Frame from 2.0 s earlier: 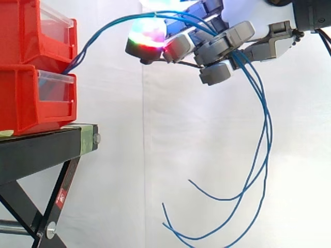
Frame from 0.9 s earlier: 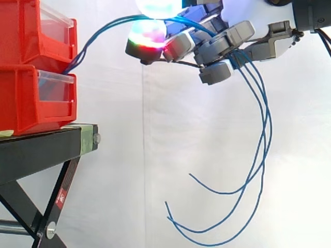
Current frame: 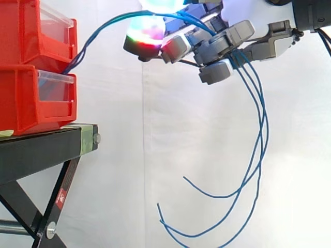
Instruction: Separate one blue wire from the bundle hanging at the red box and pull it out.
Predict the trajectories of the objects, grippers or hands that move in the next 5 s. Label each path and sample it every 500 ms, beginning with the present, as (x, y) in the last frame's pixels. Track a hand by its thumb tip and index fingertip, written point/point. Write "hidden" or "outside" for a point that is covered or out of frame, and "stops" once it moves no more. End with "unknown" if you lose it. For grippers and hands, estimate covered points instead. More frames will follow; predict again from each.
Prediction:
five-fingered robot hand: (154, 6)/(147, 24) (153, 7)/(147, 24) (159, 29)/(148, 27) (157, 20)/(148, 26) (156, 11)/(148, 25) (154, 3)/(147, 24) (153, 7)/(148, 26) (153, 8)/(148, 26) (153, 6)/(148, 26) stops

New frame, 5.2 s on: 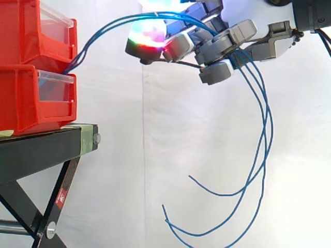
blue wire: (257, 83) (260, 83) (258, 84) (272, 76) stops
blue wire with tape tag: (254, 65) (257, 64) (259, 64) (243, 68) (247, 67) stops
five-fingered robot hand: (154, 4)/(148, 26) (153, 13)/(148, 26) (157, 32)/(147, 24) (153, 6)/(147, 23) stops

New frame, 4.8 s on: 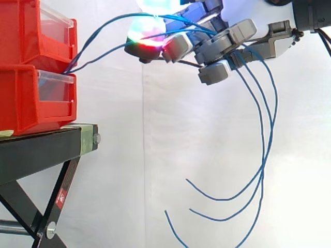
blue wire: (247, 85) (246, 87) (243, 86) (243, 87) (239, 87) (237, 87) (237, 87) (237, 87) (239, 86) (241, 86) (242, 86)
five-fingered robot hand: (153, 7)/(147, 24) (152, 9)/(147, 24) (152, 10)/(147, 24) (152, 12)/(146, 24) (158, 30)/(146, 23) (157, 22)/(146, 23) (154, 11)/(146, 23) (154, 7)/(146, 23) (154, 6)/(146, 23) (153, 8)/(146, 23) (153, 10)/(146, 24)

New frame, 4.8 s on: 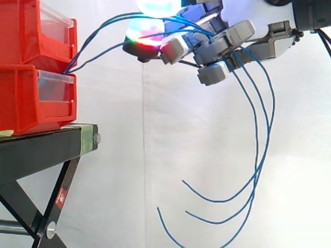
five-fingered robot hand: (153, 10)/(146, 24) (153, 11)/(146, 24) (153, 11)/(146, 23) (153, 12)/(146, 23) (153, 12)/(146, 24) (153, 9)/(147, 24) (154, 6)/(147, 24) (154, 11)/(147, 24) (156, 22)/(147, 24) (157, 27)/(147, 24) (155, 10)/(147, 24)

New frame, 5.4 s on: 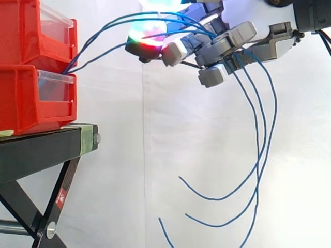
blue wire: (242, 86) (243, 87) (244, 87) (245, 87) (247, 87) (250, 87) (248, 86) (236, 96) (229, 105) (223, 107) (213, 106)
blue wire: (270, 80) (272, 80) (273, 81) (273, 82) (273, 81) (277, 81) (275, 80) (264, 89) (247, 103) (209, 117) (159, 132)
blue wire with tape tag: (244, 69) (246, 69) (249, 69) (250, 69) (251, 69) (256, 70) (255, 69) (249, 81) (234, 94) (198, 109) (155, 128)
five-fingered robot hand: (154, 6)/(148, 25) (155, 17)/(148, 25) (157, 27)/(148, 25) (157, 30)/(147, 24) (157, 7)/(148, 24) (156, 4)/(149, 25) (152, 10)/(150, 26) (152, 11)/(151, 28) (153, 14)/(151, 31) (158, 33)/(155, 46) (166, 61)/(163, 69)

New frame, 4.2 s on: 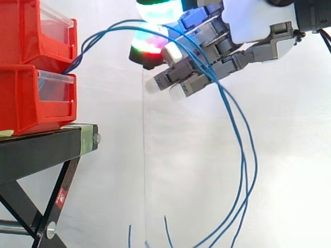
blue wire: (228, 107) (219, 106) (210, 105) (202, 100) (199, 94) stops
blue wire: (239, 109) (189, 123) (139, 138) (109, 147) (108, 146) stops
blue wire with tape tag: (224, 97) (181, 116) (138, 135) (116, 144) (120, 141) stops
five-fingered robot hand: (154, 17)/(151, 32) (162, 44)/(158, 55) (170, 72)/(166, 78) (172, 83)/(169, 86) (169, 75)/(168, 79) stops

